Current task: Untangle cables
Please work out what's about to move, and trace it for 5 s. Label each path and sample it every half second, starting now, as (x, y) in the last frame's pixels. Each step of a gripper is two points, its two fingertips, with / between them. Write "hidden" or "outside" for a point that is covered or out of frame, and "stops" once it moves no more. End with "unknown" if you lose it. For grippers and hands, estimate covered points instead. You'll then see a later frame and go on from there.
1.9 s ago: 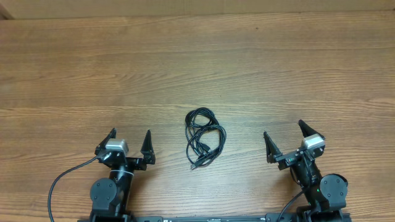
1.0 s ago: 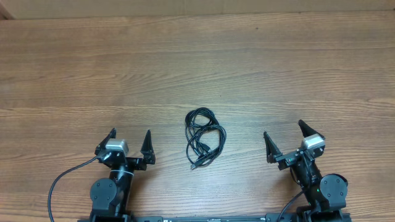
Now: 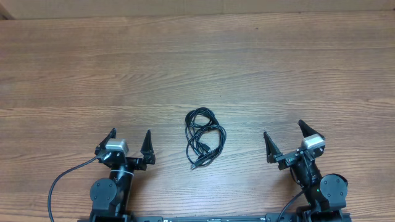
robot's left gripper: (116, 130)/(148, 131) (116, 130)/(148, 131) (116, 130)/(148, 131) (116, 130)/(148, 131) (116, 130)/(148, 131) (116, 130)/(148, 131) (116, 130)/(148, 131) (117, 130)/(149, 131) (124, 129)/(154, 133) (124, 130)/(154, 133) (126, 132)/(155, 133)

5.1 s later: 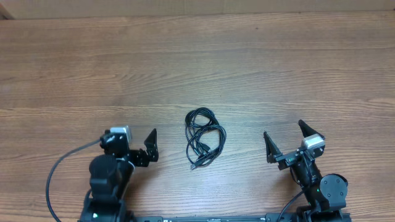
robot's left gripper: (124, 129)/(154, 130) (124, 123)/(154, 122) (133, 123)/(163, 126) (138, 135)/(166, 141) (147, 134)/(174, 143) (159, 127)/(186, 136) (162, 135)/(188, 142) (178, 124)/(199, 129) (178, 124)/(204, 124) (167, 117)/(195, 113) (175, 120)/(199, 118)

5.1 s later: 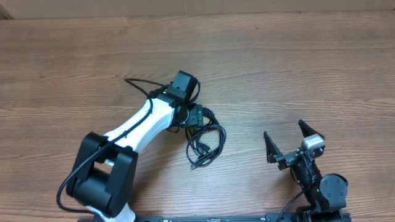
tangled black cables: (205, 136) (205, 136) (204, 137) (204, 137) (210, 131) (212, 112) (211, 108) (202, 117) (203, 117) (210, 103) (219, 104)
robot's left gripper: (176, 122)/(197, 120) (182, 124)/(195, 123) (186, 124)/(192, 123) (190, 123)/(190, 123) (203, 114)/(203, 114) (207, 95)/(207, 95) (198, 92)/(198, 92) (183, 111)/(183, 111) (182, 110)/(182, 110) (189, 94)/(189, 94) (196, 95)/(197, 95)
robot's right gripper: (267, 132)/(298, 121) (267, 132)/(298, 121) (267, 132)/(298, 121) (267, 132)/(298, 121) (267, 132)/(298, 121) (267, 132)/(298, 121) (267, 132)/(298, 121) (267, 132)/(298, 121) (267, 135)/(291, 124) (272, 152)/(293, 143) (259, 144)/(273, 138)

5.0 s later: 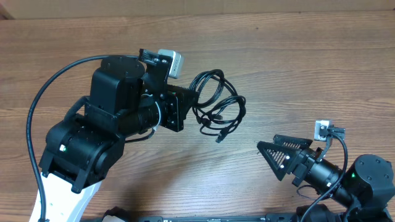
tangled black cables: (217, 104) (239, 106) (260, 107) (273, 109) (283, 110) (283, 109) (277, 105) (265, 109) (277, 111) (271, 104) (267, 104)
robot's left gripper: (196, 95)/(196, 95) (202, 93)/(202, 93) (240, 94)/(240, 94) (256, 95)/(256, 95) (263, 99)/(263, 99) (264, 100)/(264, 100) (260, 95)/(260, 95) (249, 100)/(249, 100) (261, 103)/(261, 103) (251, 91)/(251, 91) (253, 98)/(253, 98)
robot's right gripper: (259, 144)/(274, 137) (258, 148)/(267, 140) (260, 145)/(268, 138) (264, 134)/(271, 132) (265, 128)/(268, 128) (268, 132)/(269, 132) (268, 139)/(268, 139) (266, 127)/(276, 130) (277, 134)/(290, 143) (277, 140)/(292, 151) (281, 127)/(298, 137)

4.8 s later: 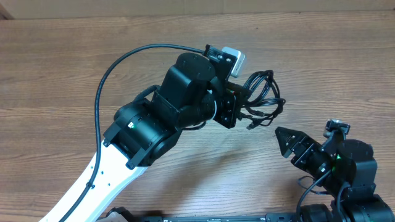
tangled black cables: (262, 99) (275, 113) (278, 118) (278, 119) (279, 120) (277, 124) (271, 126) (266, 128) (263, 130) (251, 134) (237, 138)
robot's left gripper: (249, 93)/(249, 93) (261, 108)/(261, 108) (253, 104)/(256, 105) (244, 105)/(244, 105) (254, 129)/(254, 129) (259, 119)/(262, 130) (261, 111)/(267, 137) (261, 112)/(267, 135) (267, 124)/(267, 124) (252, 123)/(252, 123) (240, 133)/(240, 133)
robot's right gripper: (278, 130)/(294, 140) (286, 124)/(297, 129) (291, 128)/(291, 128) (292, 130)/(292, 130) (292, 130)/(293, 130) (282, 129)/(282, 129) (278, 130)/(278, 130) (272, 131)/(272, 131) (267, 134)/(274, 133) (264, 133)/(287, 132) (267, 126)/(289, 129)

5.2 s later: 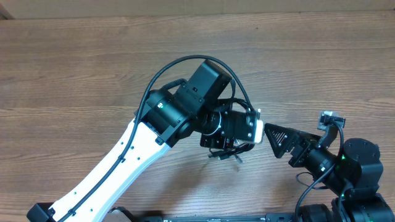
tangled black cables: (233, 139) (247, 137) (254, 142) (257, 143) (269, 126) (262, 115) (259, 120) (264, 120) (253, 117) (248, 109) (248, 112)
robot's left gripper: (243, 133)/(243, 133) (257, 135)/(257, 135) (263, 135)/(263, 136) (272, 124)/(272, 124) (272, 101)/(272, 101) (263, 94)/(263, 95) (259, 98)/(259, 98) (265, 110)/(265, 110) (259, 98)/(259, 98) (253, 94)/(253, 94) (251, 94)/(251, 94)
robot's right gripper: (266, 126)/(286, 131) (262, 130)/(277, 134) (267, 133)/(270, 134) (283, 140)/(283, 140) (280, 135)/(297, 146) (263, 128)/(282, 135) (257, 127)/(273, 127) (262, 122)/(280, 128) (264, 130)/(284, 143) (254, 119)/(270, 126) (248, 122)/(260, 123)

